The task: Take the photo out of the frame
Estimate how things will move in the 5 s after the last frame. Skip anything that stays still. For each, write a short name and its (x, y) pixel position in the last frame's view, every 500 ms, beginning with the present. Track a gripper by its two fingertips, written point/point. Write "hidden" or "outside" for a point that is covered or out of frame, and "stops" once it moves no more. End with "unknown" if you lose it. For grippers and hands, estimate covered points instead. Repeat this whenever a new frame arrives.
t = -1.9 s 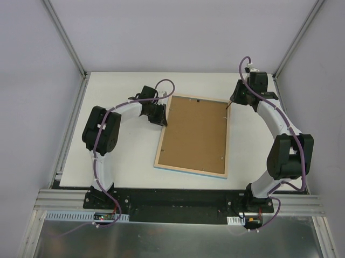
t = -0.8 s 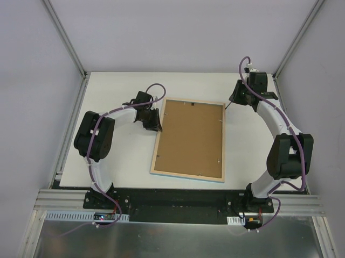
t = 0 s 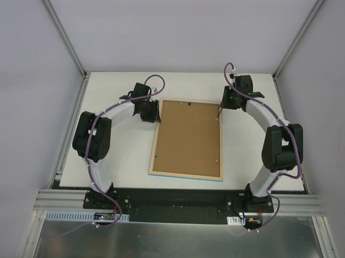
robot's left gripper: (155, 121)/(160, 121) (155, 125)/(161, 124) (155, 124)/(161, 124) (164, 114)/(173, 119) (179, 148)/(180, 161) (179, 169)/(177, 180) (178, 172)/(177, 180) (179, 171)/(179, 177) stops

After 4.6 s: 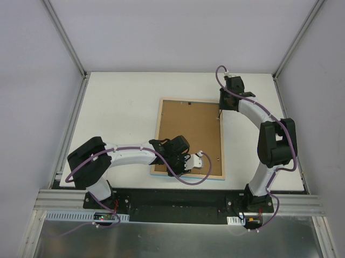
robot's left gripper: (180, 171)/(180, 176) (180, 171)/(180, 176) (180, 171)/(180, 176) (180, 171)/(180, 176) (180, 171)/(180, 176) (180, 171)/(180, 176) (180, 171)/(180, 176) (180, 171)/(180, 176) (180, 170)/(180, 176) (179, 165)/(179, 177) (178, 154)/(178, 171)

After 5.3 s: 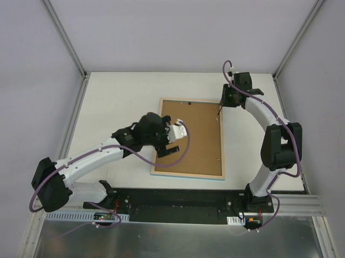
thin black screwdriver: (222, 108) (212, 104) (211, 109) (214, 106) (207, 99) (194, 85) (189, 85) (184, 86) (181, 90) (183, 92) (183, 93)
robot's left gripper: (167, 129)/(172, 149) (140, 118)/(153, 129) (144, 123)/(157, 132) (145, 119)/(158, 125) (148, 116)/(162, 118) (154, 120)/(167, 120) (156, 122)/(169, 119) (149, 108)/(163, 107) (150, 105)/(163, 105) (154, 107)/(165, 107) (157, 108)/(164, 108)
robot's right gripper: (221, 104)/(224, 104) (212, 97)/(215, 96) (209, 103)/(212, 102) (212, 101)/(215, 99) (206, 91)/(209, 90) (192, 82)/(195, 81) (186, 81)/(188, 80) (183, 83)/(185, 83) (181, 87)/(184, 87) (182, 89)/(185, 89) (182, 91)/(184, 91)

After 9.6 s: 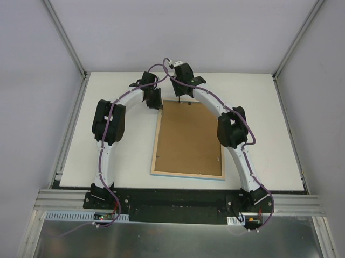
thin black screwdriver: (179, 97) (181, 97) (182, 97) (184, 97) (183, 97) (185, 97) (186, 96) (189, 98) (193, 99) (182, 97) (171, 99)
robot's left gripper: (160, 110)/(162, 109) (160, 110)/(162, 109) (160, 110)/(162, 109) (160, 110)/(162, 109) (160, 110)/(162, 109) (160, 110)/(162, 109) (160, 110)/(162, 109) (152, 110)/(166, 109) (151, 109)/(165, 110) (152, 120)/(163, 122) (155, 124)/(162, 125)
robot's right gripper: (177, 93)/(180, 92) (180, 92)/(182, 91) (180, 92)/(183, 91) (182, 93)/(185, 92) (181, 94)/(184, 92) (180, 96)/(183, 94) (185, 91)/(187, 89) (186, 95)/(189, 94) (191, 96)/(194, 95) (178, 93)/(181, 92) (168, 96)/(171, 96)

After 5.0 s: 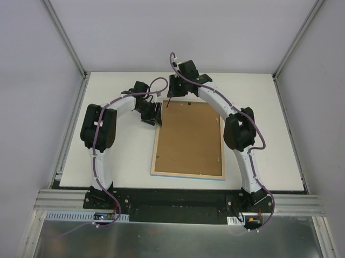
thin black screwdriver: (170, 99) (169, 103) (168, 106) stops
robot's right gripper: (168, 96)/(171, 96) (167, 100)/(170, 100) (166, 103)/(169, 103) stops

